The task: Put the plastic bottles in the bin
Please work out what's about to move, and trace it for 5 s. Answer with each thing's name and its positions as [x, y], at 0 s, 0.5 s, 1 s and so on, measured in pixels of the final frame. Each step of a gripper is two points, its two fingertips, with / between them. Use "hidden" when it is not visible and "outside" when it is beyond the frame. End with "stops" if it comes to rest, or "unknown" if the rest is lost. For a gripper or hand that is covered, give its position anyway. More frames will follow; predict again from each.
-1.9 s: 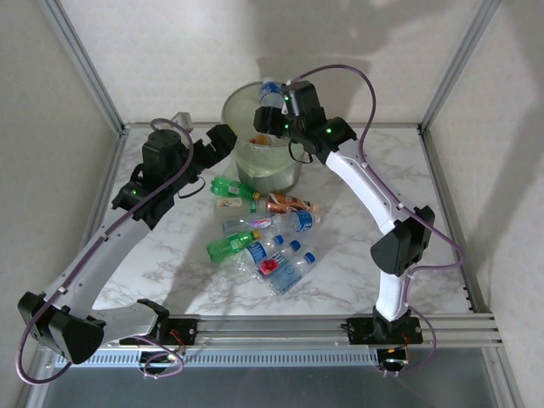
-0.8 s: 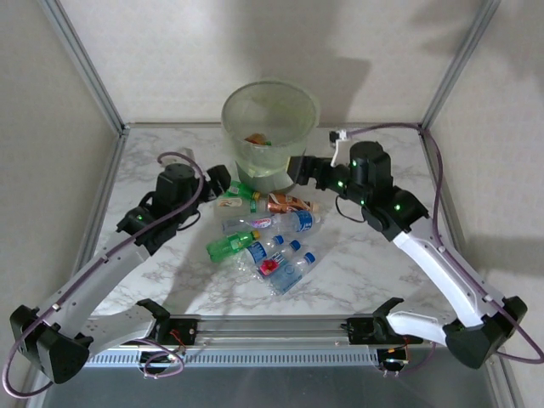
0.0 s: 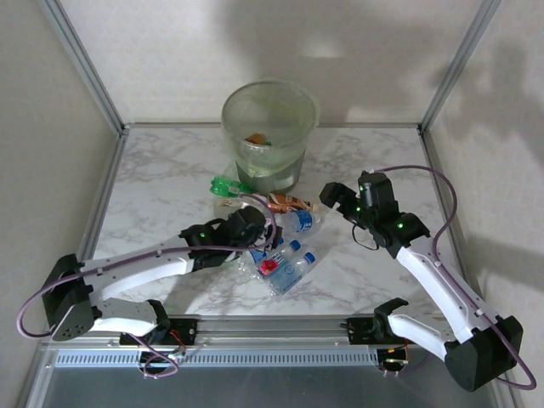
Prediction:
clear bottle with blue label: [295, 222] [295, 222] [295, 222] [294, 222] [294, 222] [295, 221] [309, 196] [327, 154] [306, 134] [286, 113] [279, 114]
robot's left gripper: [250, 220]/[276, 228] [259, 229]/[284, 241] [246, 220]/[273, 229] [234, 217]/[263, 224] [229, 216]/[258, 221] [228, 215]/[256, 220] [229, 204]/[258, 206] [225, 196]/[254, 195] [206, 195]/[234, 189] [185, 206]/[210, 194] [181, 205]/[200, 187]
robot's right gripper: [325, 193]/[348, 207] [325, 209]/[345, 224] [303, 212]/[318, 232] [298, 212]/[309, 234] [294, 213]/[304, 234] [296, 213]/[304, 230] [320, 208]/[329, 223] [333, 139]/[347, 152] [304, 103]/[320, 112] [278, 99]/[297, 107] [274, 103]/[299, 111]

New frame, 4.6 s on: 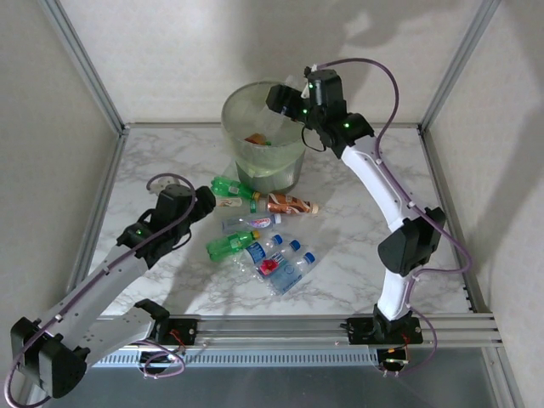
clear bottle with blue label: [280, 108] [279, 116] [277, 123] [275, 131] stops
green bottle with yellow cap: [233, 189] [233, 189] [233, 189] [233, 189] [233, 189] [234, 191] [232, 193] [229, 189] [224, 177] [234, 162] [238, 157]
robot's left gripper: [181, 207]/[205, 193] [185, 206]/[202, 187] [199, 189]/[211, 169] [203, 191]/[215, 170] [209, 197]/[221, 178] [212, 198]/[223, 181] [211, 200]/[220, 185] [206, 189]/[214, 175] [196, 175]/[206, 163] [209, 150]/[218, 139] [220, 144]/[226, 133]
robot's right gripper: [272, 96]/[295, 105] [279, 114]/[304, 121] [301, 150]/[325, 158] [306, 157]/[330, 166] [307, 159]/[331, 169] [307, 160]/[331, 170] [309, 163]/[332, 172] [311, 162]/[335, 172] [300, 167]/[323, 173] [270, 175]/[289, 174] [254, 179]/[271, 176]

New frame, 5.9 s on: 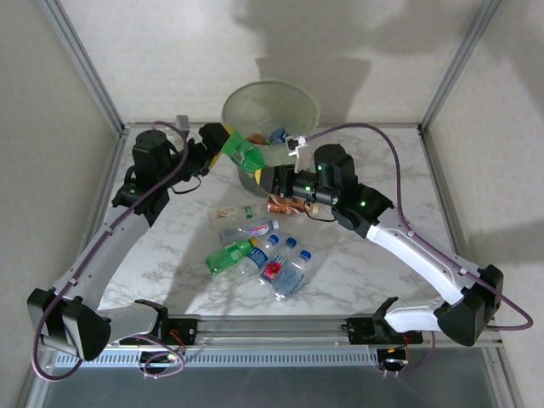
green bottle with yellow cap: [241, 152] [243, 118] [260, 114] [269, 142] stops
clear bottle with green neck band: [234, 216] [234, 216] [234, 216] [234, 216] [234, 216] [234, 216] [235, 216] [236, 214] [235, 213] [234, 210] [229, 206]
robot's left gripper: [220, 150]/[231, 132] [200, 150]/[217, 133] [190, 169]/[209, 150] [193, 202]/[211, 183] [197, 224]/[215, 206] [206, 232]/[220, 209] [211, 225]/[225, 200] [215, 222]/[227, 198] [213, 220]/[224, 199] [212, 217]/[222, 199] [209, 208]/[218, 190]
robot's right gripper: [257, 174]/[264, 173] [259, 130]/[269, 131] [269, 112]/[280, 114] [262, 110]/[282, 114] [271, 141]/[293, 142] [286, 173]/[310, 174] [287, 175]/[311, 177] [288, 175]/[312, 177] [289, 174]/[313, 176] [291, 174]/[315, 176] [294, 173]/[317, 176]

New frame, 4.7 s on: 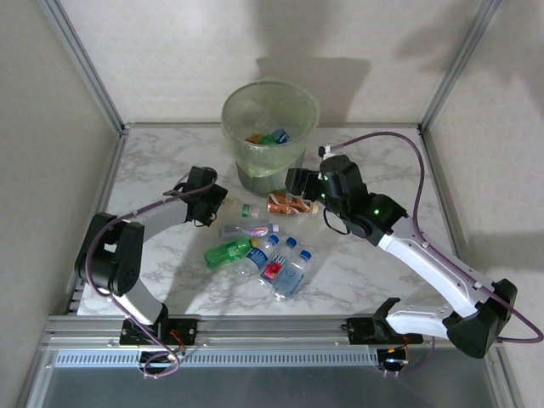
clear bottle with green neck band: [233, 208] [226, 205] [228, 187] [230, 169] [232, 151] [237, 150] [243, 145] [251, 117] [256, 104] [252, 140] [249, 141]
robot's left gripper: [211, 214]/[221, 195] [203, 210]/[212, 191] [196, 201]/[204, 182] [199, 156]/[205, 137] [215, 151]/[220, 133] [221, 151]/[226, 134] [217, 151]/[226, 128] [197, 152]/[211, 132] [199, 165]/[216, 147] [196, 177]/[215, 158] [195, 200]/[213, 184]
robot's right gripper: [292, 174]/[316, 176] [298, 172]/[321, 176] [284, 172]/[306, 174] [251, 169]/[273, 168] [242, 171]/[260, 170] [246, 169]/[255, 169] [253, 164]/[263, 164] [264, 117]/[276, 120] [259, 113]/[271, 116] [254, 108]/[279, 116] [274, 124]/[298, 129]

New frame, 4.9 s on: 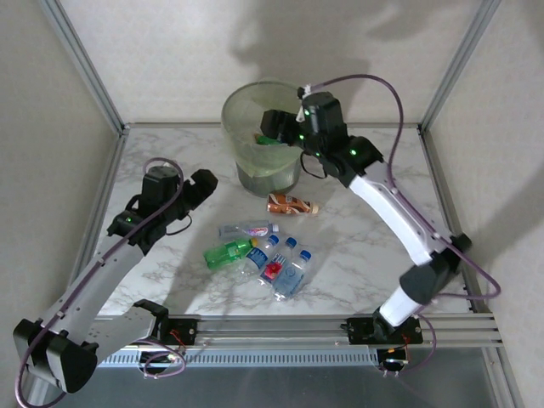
robot's left gripper: [194, 195]/[212, 178] [199, 219]/[218, 203] [206, 233]/[225, 217] [212, 237]/[229, 217] [216, 239]/[231, 216] [219, 241]/[231, 222] [219, 240]/[230, 224] [215, 222]/[234, 205] [231, 210]/[260, 211] [235, 218]/[263, 225] [238, 217]/[266, 226]
robot's right gripper: [267, 119]/[292, 125] [293, 169]/[316, 173] [300, 192]/[322, 199] [300, 192]/[322, 200] [302, 195]/[323, 202] [302, 195]/[324, 203] [304, 195]/[326, 203] stops

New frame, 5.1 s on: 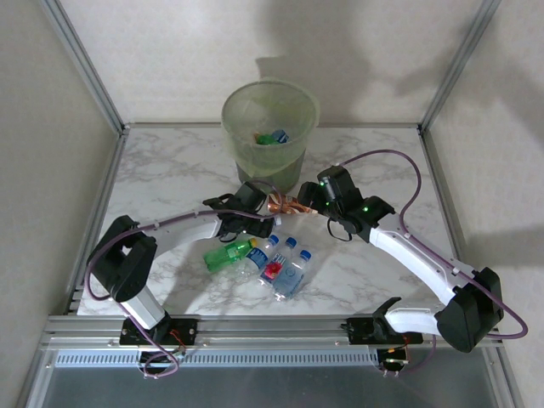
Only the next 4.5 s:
clear bottle with pink and purple label: [252, 225] [249, 222] [248, 222] [249, 220] [251, 216] [253, 214] [254, 213] [253, 211] stops
robot's left gripper: [238, 216]/[266, 225] [236, 213]/[262, 220] [234, 217]/[261, 224] [236, 222]/[260, 230] [236, 222]/[260, 230] [235, 214]/[256, 220] [233, 221]/[256, 229] [235, 222]/[254, 229] [234, 217]/[253, 223] [229, 220]/[252, 227]

